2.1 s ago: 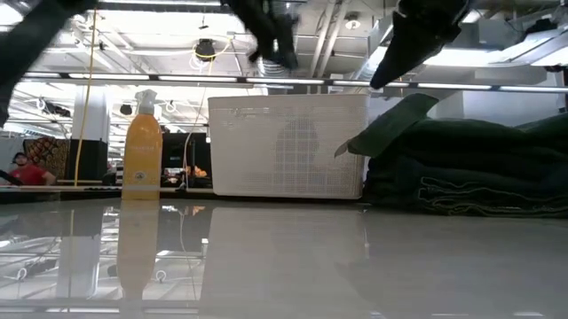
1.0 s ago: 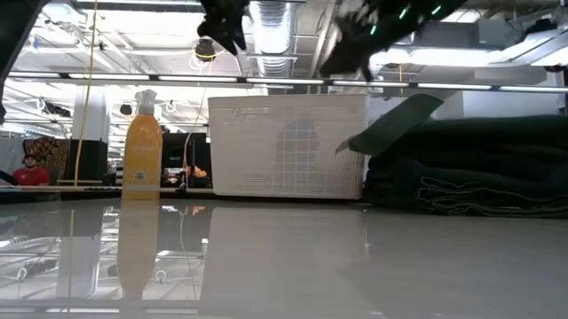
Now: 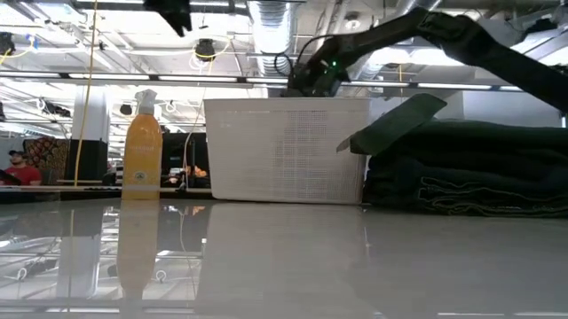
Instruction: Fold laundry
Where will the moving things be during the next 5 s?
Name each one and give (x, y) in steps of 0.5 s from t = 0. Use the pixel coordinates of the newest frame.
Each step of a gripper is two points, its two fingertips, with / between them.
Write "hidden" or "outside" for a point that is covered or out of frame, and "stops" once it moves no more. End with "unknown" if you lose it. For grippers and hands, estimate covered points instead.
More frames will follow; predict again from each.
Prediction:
dark grey shorts: hidden hidden hidden hidden hidden hidden hidden (292, 118) (383, 63) (475, 9) (186, 142)
robot's left gripper: (192, 40)/(198, 36) (176, 41)/(182, 31) (182, 69)/(184, 56) (184, 66)/(184, 52) (183, 64)/(183, 50) (189, 78)/(189, 68) (199, 90)/(200, 82) (199, 90)/(200, 83) (205, 82)/(206, 74) (202, 76)/(201, 61) (186, 87)/(177, 63)
robot's right gripper: (289, 143)/(301, 155) (293, 153)/(294, 153) (308, 21)/(308, 21) (286, 75)/(293, 82) (281, 159)/(298, 167) (286, 189)/(302, 195) (275, 185)/(280, 189) (273, 55)/(273, 57) outside outside outside

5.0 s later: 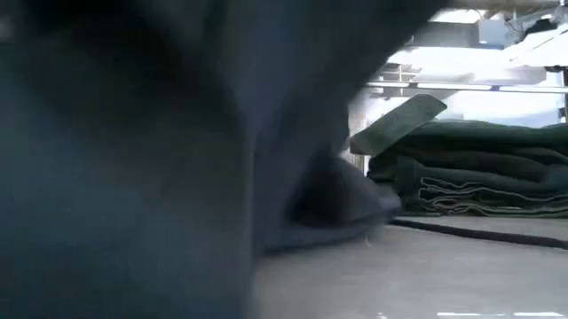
dark grey shorts: (186, 142) (268, 182) (284, 191) (284, 191) (284, 187) (286, 181) (288, 175) (284, 182) (284, 182) (284, 177) (289, 167)
robot's left gripper: (186, 87)/(177, 63) (201, 76)/(188, 50) (130, 104)/(102, 77) (56, 137)/(31, 98) (62, 187)/(43, 148) (129, 109)/(99, 59) outside (179, 37)/(176, 33) (239, 103)/(222, 85) (249, 158)/(226, 146) (230, 101)/(229, 100)
robot's right gripper: outside (377, 94)/(369, 111) (446, 111)/(434, 130) (497, 128)/(481, 142) (476, 135)/(462, 146) (480, 135)/(467, 147) outside/(494, 3) outside (559, 153)/(549, 157) outside outside

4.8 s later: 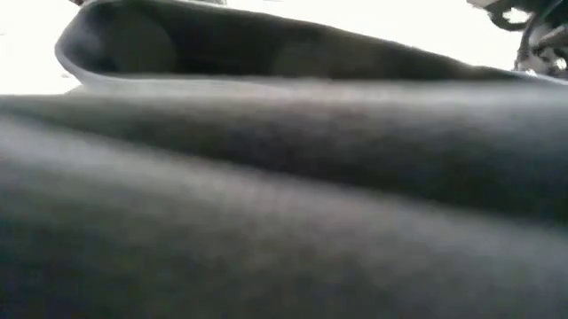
dark grey shorts: (284, 173) (297, 159) (315, 93) (313, 125) (308, 157) (297, 186) (286, 216) (284, 222) stops
robot's left gripper: (239, 151)/(225, 143) outside outside outside (48, 121)/(48, 121) outside (73, 139)/(63, 132) (133, 167)/(130, 161) (209, 147)/(211, 145) (212, 207)/(212, 208) (180, 196)/(180, 196)
robot's right gripper: outside (521, 26)/(519, 28) outside outside (514, 78)/(511, 80) outside outside outside/(539, 227) (534, 212)/(499, 225) (565, 219)/(522, 229) (551, 217)/(514, 226)

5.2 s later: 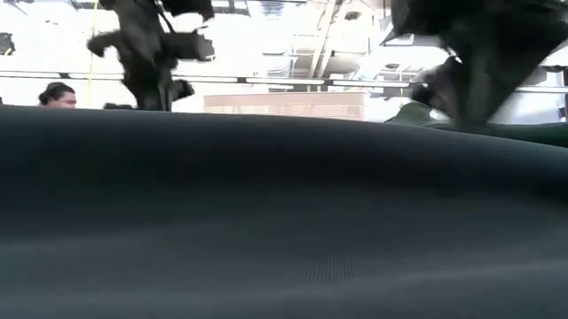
dark grey shorts: (284, 217) (275, 208) (271, 211) (271, 211) (271, 211) (271, 211) (260, 194) (233, 150) (236, 124) (283, 124) (253, 168)
stack of folded green and denim clothes: (469, 165) (469, 165) (475, 161) (475, 152) (472, 162) (472, 162) (472, 162) (472, 162) (472, 162) hidden (472, 162)
robot's left gripper: (168, 149)/(168, 149) (146, 85)/(146, 85) (78, 106)/(78, 106) (70, 98)/(70, 98) (48, 116)/(48, 116) (48, 117)/(48, 117) (77, 121)/(77, 121) (142, 33)/(142, 33) outside outside outside
robot's right gripper: (517, 171)/(487, 185) (284, 113)/(287, 116) (371, 240)/(371, 240) (391, 119)/(388, 121) (292, 157)/(291, 156) (277, 215)/(271, 209) (321, 190)/(320, 190) (351, 65)/(351, 65) outside outside (358, 3)/(358, 3)

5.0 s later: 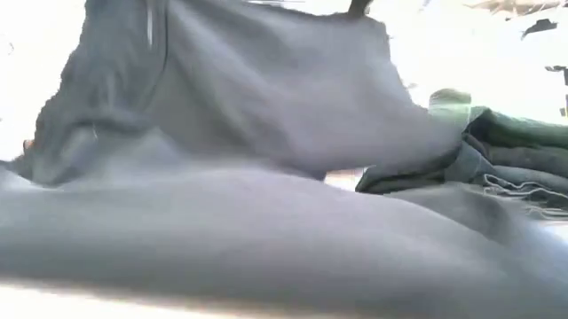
dark grey shorts: (253, 168) (226, 133) (213, 177) (186, 200) (186, 200) (186, 200) (275, 197) (284, 146) (327, 187) (319, 209) (319, 213)
robot's left gripper: outside (98, 61)/(98, 61) outside outside (81, 96)/(66, 90) (142, 107)/(133, 105) (188, 121)/(187, 118) (246, 165)/(246, 164) (255, 208)/(255, 208) (242, 218)/(242, 218) (201, 66)/(201, 66)
robot's right gripper: (358, 3)/(358, 3) (351, 33)/(351, 34) (364, 144)/(363, 145) (432, 123)/(408, 148) (404, 221)/(363, 211) (358, 244)/(322, 223) (391, 231)/(388, 230) (349, 15)/(347, 16) (441, 142)/(414, 150) outside (543, 137)/(443, 162)

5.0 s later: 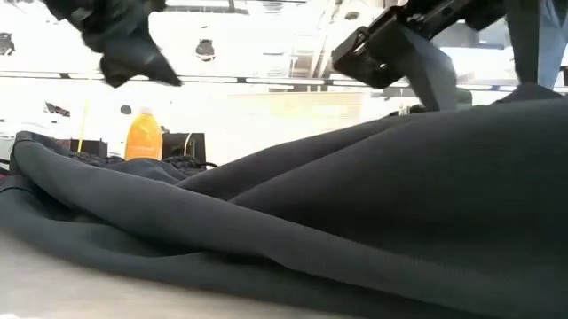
dark grey shorts: (319, 213) (319, 213) (319, 213) (319, 219) (322, 219) (321, 194) (268, 220) (318, 192) (325, 200) (296, 211) (226, 133)
robot's left gripper: (201, 66)/(201, 66) (102, 136)/(108, 127) (71, 169)/(81, 155) (32, 224)/(42, 198) (33, 241)/(33, 238) (52, 182)/(51, 182) (67, 160)/(67, 160) (62, 202)/(62, 203) (65, 203)/(65, 203) (69, 198)/(68, 198) (143, 10)/(143, 10)
robot's right gripper: (543, 137)/(443, 162) outside/(528, 167) outside outside outside (268, 53)/(254, 71) (205, 125)/(206, 131) (211, 165)/(215, 177) (197, 220)/(210, 226) (189, 172)/(189, 174) outside

